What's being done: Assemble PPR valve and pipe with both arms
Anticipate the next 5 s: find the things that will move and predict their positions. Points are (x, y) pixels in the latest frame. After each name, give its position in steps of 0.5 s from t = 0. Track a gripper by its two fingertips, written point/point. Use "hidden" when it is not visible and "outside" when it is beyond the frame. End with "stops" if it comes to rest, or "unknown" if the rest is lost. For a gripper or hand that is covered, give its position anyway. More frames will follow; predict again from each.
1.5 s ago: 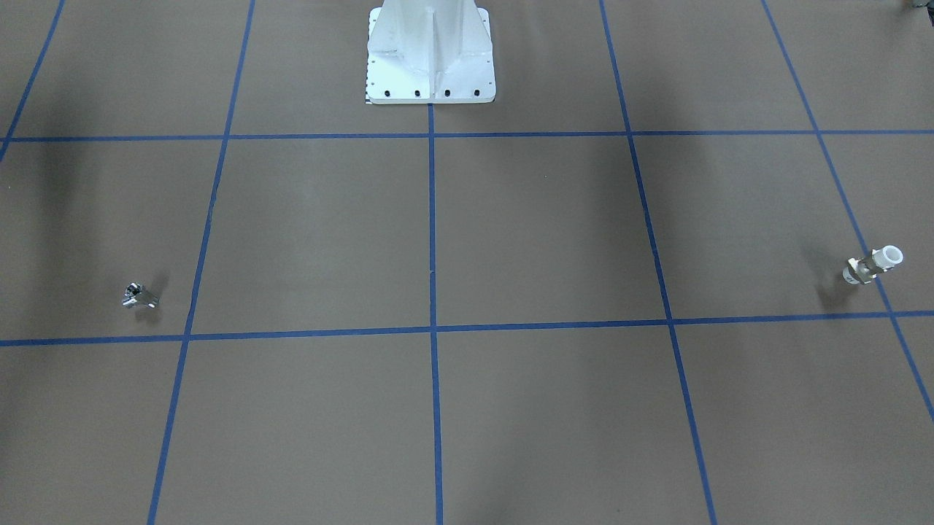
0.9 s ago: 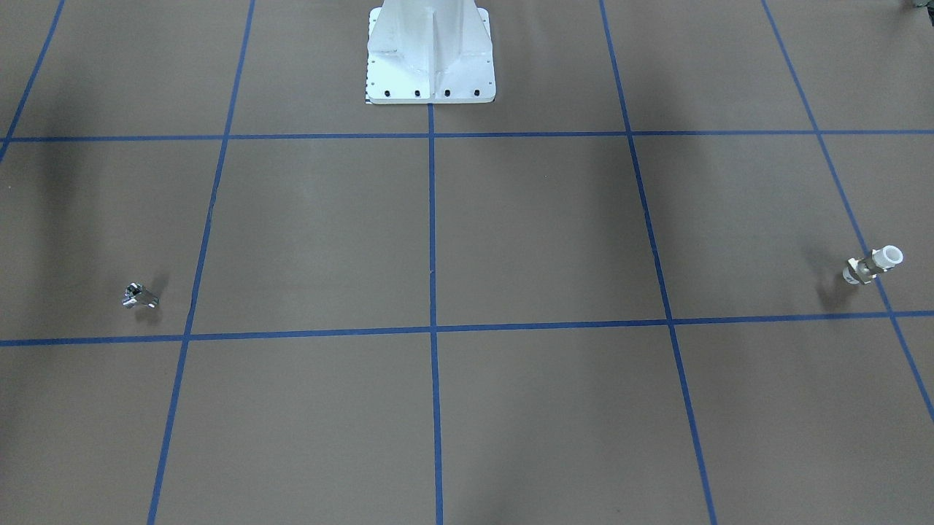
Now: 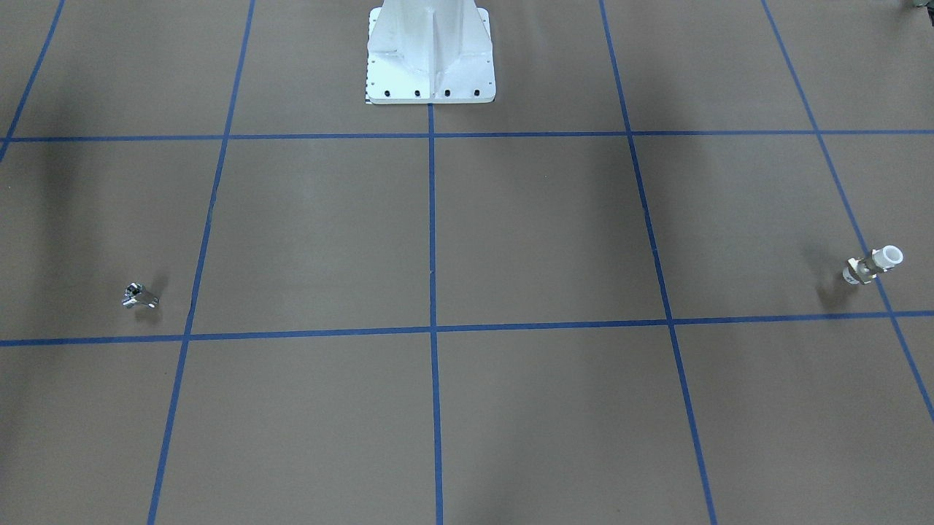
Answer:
white PPR valve: (871, 265) (871, 265) (871, 265) (871, 265) (871, 265) (871, 265) (871, 265) (871, 265) (861, 265) (769, 253) (632, 233)
robot's left gripper: outside outside outside/(933, 172) outside/(919, 188) outside/(894, 224) (919, 256)/(866, 245) (917, 262)/(866, 252) (904, 262)/(870, 255) (888, 264)/(868, 260) (838, 243)/(816, 238) (643, 225)/(620, 220)

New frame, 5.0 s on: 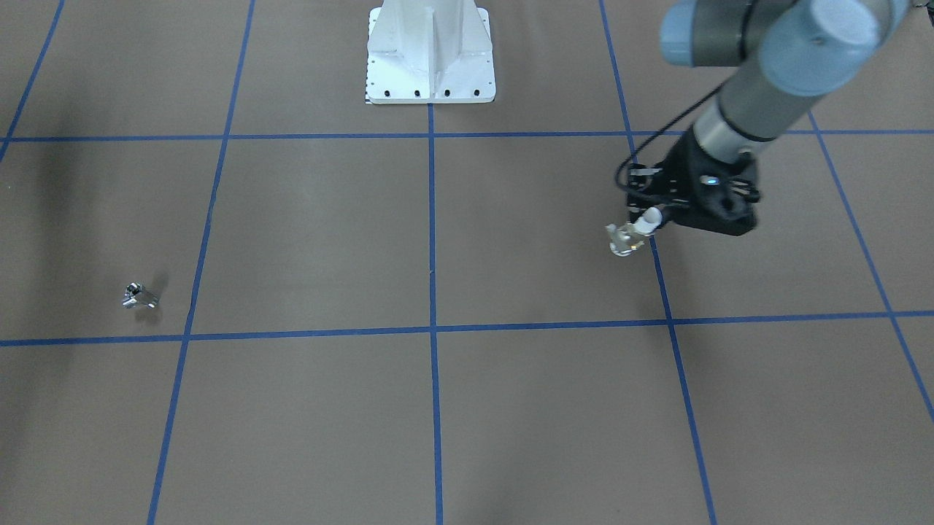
white PPR valve: (633, 233) (543, 250) (452, 266) (434, 269) stops
robot's left gripper: (644, 225)/(622, 220) (500, 234)/(477, 231) (457, 251)/(435, 250) (447, 259)/(426, 258) (445, 258)/(424, 257) (442, 259)/(421, 258) (443, 260)/(420, 259) (449, 260)/(412, 258) (461, 241)/(416, 238) (560, 203)/(514, 196) (603, 186)/(558, 179)
robot's right gripper: outside outside outside outside outside outside outside outside outside (101, 257)/(44, 259) (146, 274)/(92, 274)

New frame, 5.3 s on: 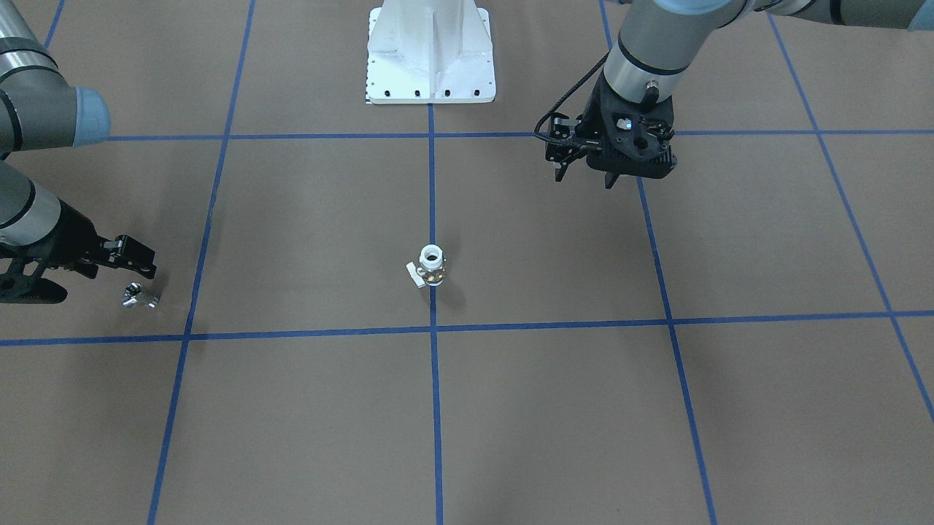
small chrome pipe fitting: (140, 296) (141, 296) (141, 296) (153, 299) (172, 305) (221, 297) (310, 271) (400, 245) (427, 240) stops
robot's left gripper: (605, 186)/(560, 179) (607, 186)/(561, 180) (607, 186)/(561, 179) (607, 186)/(561, 179) (616, 182)/(571, 175) (666, 186)/(621, 177) (718, 207)/(671, 197) (738, 217)/(690, 206) stops
robot's right gripper: (156, 275)/(103, 275) (164, 290)/(115, 289) (157, 293)/(123, 292) (154, 294)/(139, 294) (178, 302)/(163, 302) (268, 293)/(252, 289) (385, 251)/(369, 247) (431, 234)/(415, 230) (440, 239)/(425, 235) stops

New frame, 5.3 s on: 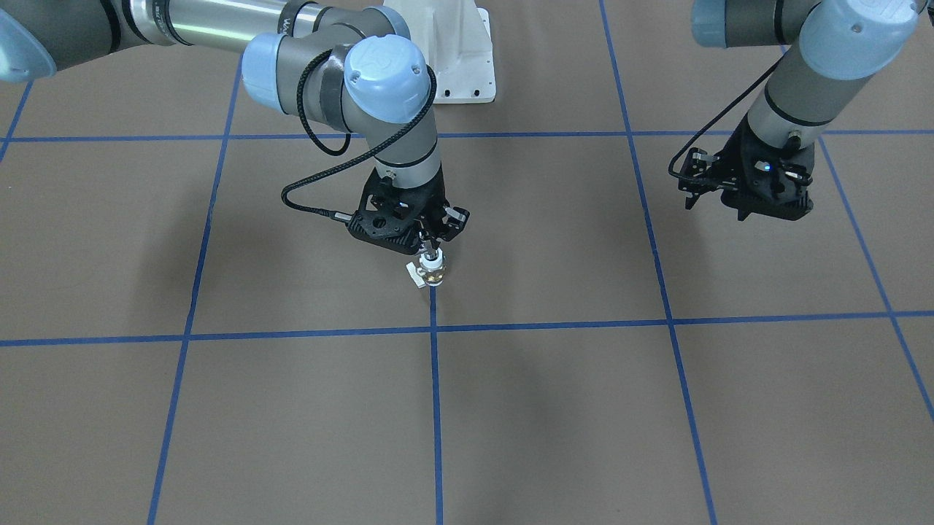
robot's left gripper: (738, 217)/(689, 207) (737, 217)/(689, 206) (735, 215)/(687, 204) (732, 212)/(684, 200) (729, 207)/(681, 196) (728, 204)/(680, 192) (724, 185)/(675, 174) (747, 179)/(692, 166) (825, 177)/(758, 159) (899, 174)/(830, 155) outside/(890, 157)
robot's right gripper: (436, 245)/(421, 240) (437, 245)/(422, 240) (437, 246)/(422, 242) (436, 247)/(421, 243) (440, 250)/(415, 242) (448, 256)/(408, 244) (452, 259)/(398, 244) (352, 247)/(297, 234) (208, 240)/(151, 232) (61, 219)/outside outside

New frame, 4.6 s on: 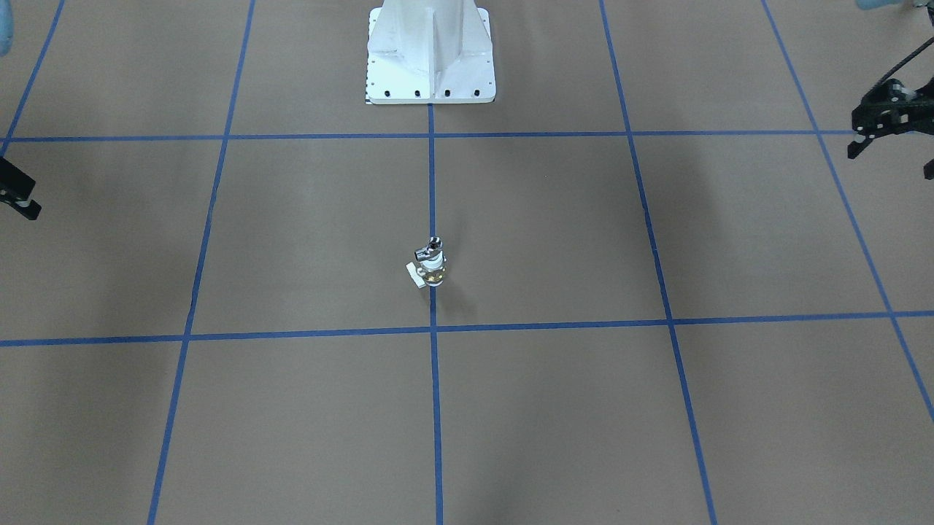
robot's left gripper: (914, 175)/(845, 156) outside/(890, 156) outside/(895, 151) outside/(899, 154) outside/(901, 162) outside/(907, 171) outside/(909, 169) outside/(910, 170) outside outside outside
robot's right gripper: (38, 216)/outside outside outside outside outside outside outside outside outside stops

